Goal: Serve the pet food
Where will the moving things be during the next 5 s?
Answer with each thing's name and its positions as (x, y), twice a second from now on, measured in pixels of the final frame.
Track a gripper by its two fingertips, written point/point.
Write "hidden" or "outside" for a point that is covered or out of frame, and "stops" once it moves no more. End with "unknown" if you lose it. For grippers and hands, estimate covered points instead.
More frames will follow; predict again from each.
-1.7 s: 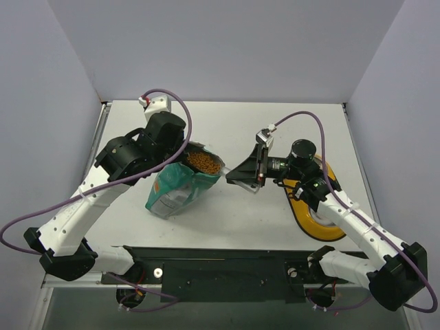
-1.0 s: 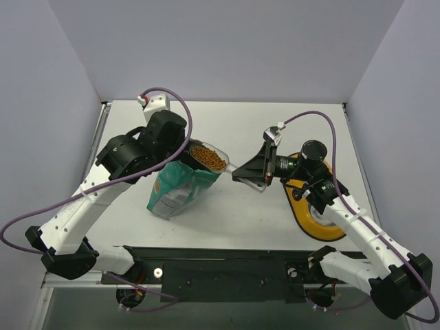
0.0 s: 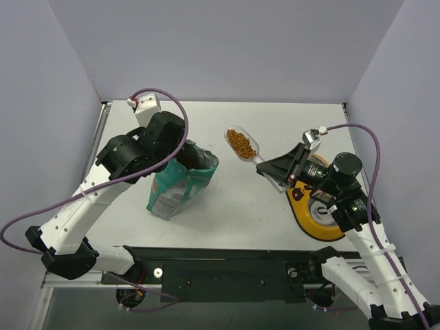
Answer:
green pet food bag: (181, 180) (182, 180) (183, 180) (183, 181) (184, 181) (185, 181) (186, 182) (187, 182) (188, 183) (191, 187) (188, 188)
clear plastic scoop: (251, 154) (281, 158) (299, 166) (307, 177) (310, 183) (319, 182) (315, 186) (269, 186) (233, 174) (229, 180) (222, 182)
robot's left gripper: (170, 143)/(170, 143) (175, 145)/(175, 145) (180, 148)/(180, 148) (179, 150)/(179, 150) (181, 150)/(181, 150) (183, 150)/(183, 150) (190, 154)/(190, 154) (193, 157)/(193, 157) (195, 158)/(195, 158) (216, 166)/(216, 166) (225, 167)/(225, 167)
robot's right gripper: (257, 166)/(257, 168) (283, 158)/(283, 160) (295, 173)/(295, 176) (302, 184)/(302, 187) (305, 185)/(305, 189) (314, 182)/(316, 185) (312, 185)/(315, 187) (271, 198)/(273, 199) (234, 185)/(236, 186) (229, 187)/(232, 188) (238, 189)/(241, 188)

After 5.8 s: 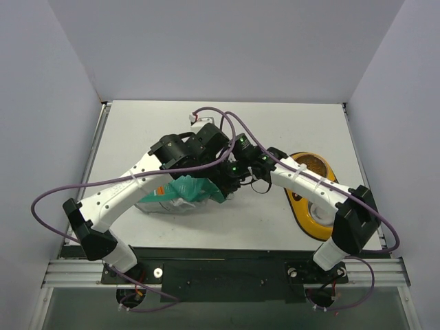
green pet food bag: (182, 190) (180, 189) (178, 188) (180, 185) (180, 184) (180, 183) (179, 183) (182, 183) (188, 184) (198, 191) (198, 195)
clear plastic scoop: (210, 184) (204, 180) (203, 175) (208, 173) (210, 172) (211, 170) (212, 169) (215, 173) (221, 176) (231, 180) (225, 183)
robot's left gripper: (211, 172)/(211, 172) (201, 166)/(201, 166) (190, 158)/(190, 158) (186, 154)/(186, 154) (183, 152)/(183, 152) (177, 149)/(177, 149) (171, 148)/(171, 148) (173, 148)/(173, 148) (198, 155)/(198, 155) (230, 167)/(230, 167) (228, 176)/(228, 176)
robot's right gripper: (207, 196)/(210, 196) (189, 187)/(191, 188) (206, 180)/(207, 181) (213, 180)/(214, 181) (218, 179)/(219, 180) (221, 178)/(222, 179) (223, 176)/(223, 177) (228, 181)/(229, 182) (226, 183)/(229, 184) (242, 189)/(245, 189) (224, 197)/(227, 197)

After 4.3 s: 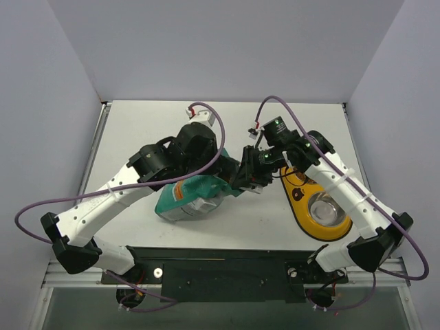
green pet food bag: (197, 189) (201, 194) (183, 192) (178, 189) (182, 186) (184, 184) (183, 184) (181, 184) (176, 184) (176, 188) (177, 189)
clear plastic scoop: (232, 178) (230, 183) (209, 180) (202, 175) (208, 173) (209, 174) (212, 175) (219, 170) (260, 153) (297, 170) (328, 195)
robot's left gripper: (222, 163)/(222, 163) (237, 173)/(237, 173) (214, 170)/(214, 170) (200, 160)/(200, 160) (182, 151)/(182, 151) (178, 151)/(178, 151) (174, 149)/(174, 149) (167, 147)/(167, 147) (157, 151)/(157, 151) (164, 157)/(164, 157) (166, 158)/(166, 158)
robot's right gripper: (235, 187)/(237, 188) (236, 194)/(239, 194) (201, 188)/(203, 188) (198, 179)/(199, 181) (213, 180)/(214, 181) (216, 180)/(216, 181) (222, 183)/(222, 184) (230, 182)/(230, 183) (264, 168)/(264, 169) (297, 180)/(298, 182) (317, 201)/(318, 203)

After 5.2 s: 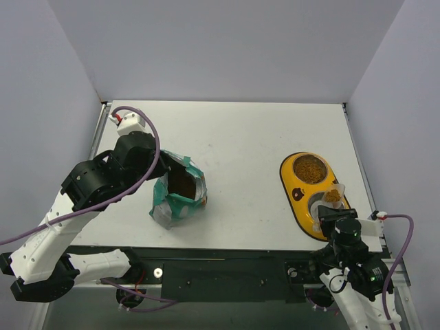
green pet food bag: (177, 189) (177, 189) (177, 189) (178, 189) (178, 188) (179, 189) (182, 191) (186, 193) (188, 194) (190, 194) (202, 195)
clear plastic scoop: (329, 202) (325, 207) (321, 213) (320, 218) (322, 220) (281, 186) (271, 172) (273, 171) (272, 173) hidden (272, 171)
robot's left gripper: (166, 158)/(166, 158) (166, 158)/(166, 158) (166, 158)/(166, 158) (167, 157)/(167, 157) (166, 156)/(166, 156) (171, 158)/(171, 158) (182, 163)/(182, 163) (193, 169)/(193, 169) (197, 172)/(197, 172) (197, 171)/(197, 171) (211, 173)/(211, 173)
robot's right gripper: (319, 207)/(320, 210) (314, 212)/(315, 215) (314, 214)/(316, 218) (318, 221)/(320, 224) (329, 222)/(333, 224) (274, 190)/(277, 190) (271, 175)/(274, 175) (272, 184)/(283, 185) (242, 176)/(258, 174) (207, 182)/(220, 178) (233, 176)/(233, 176)

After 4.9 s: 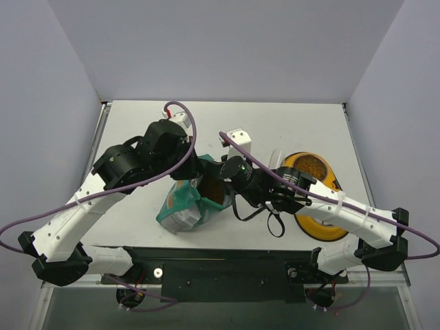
green pet food bag: (194, 195) (223, 195) (227, 195) (227, 195) (226, 194) (221, 188) (222, 191) (223, 193) (223, 194) stops
robot's left gripper: (204, 171)/(204, 171) (219, 167)/(219, 167) (218, 163)/(238, 166) (224, 168)/(245, 182) (236, 176)/(236, 176) (222, 169)/(222, 169) (229, 175)/(230, 175) (225, 171)/(225, 171) (219, 167)/(223, 168) (216, 173)/(228, 180) (212, 178)/(226, 187)
robot's right gripper: (226, 175)/(226, 175) (243, 165)/(243, 165) (237, 155)/(237, 155) (232, 149)/(232, 149) (225, 145)/(232, 146) (248, 144)/(259, 140) (235, 139)/(239, 136) (234, 137)/(234, 133) (240, 145)/(250, 141) (233, 149)/(243, 145) (239, 158)/(246, 151)

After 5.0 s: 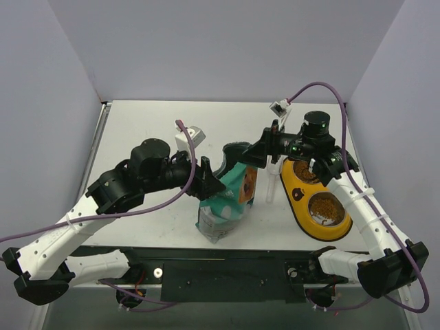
robot's left gripper: (212, 178)/(226, 187) (214, 182)/(217, 184) (210, 178)/(211, 178) (210, 177)/(210, 177) (208, 167)/(208, 168) (208, 172)/(208, 173) (210, 174)/(211, 175) (211, 156)/(221, 167) (228, 154)/(239, 169) (227, 139)/(240, 156) (236, 155)/(248, 170)
robot's right gripper: (239, 158)/(246, 151) (247, 152)/(255, 145) (247, 163)/(255, 154) (238, 159)/(239, 155) (260, 168)/(260, 168) (252, 169)/(268, 153) (243, 176)/(251, 154) (242, 179)/(247, 158) (247, 165)/(248, 162) (250, 164)/(250, 164) (251, 166)/(251, 166)

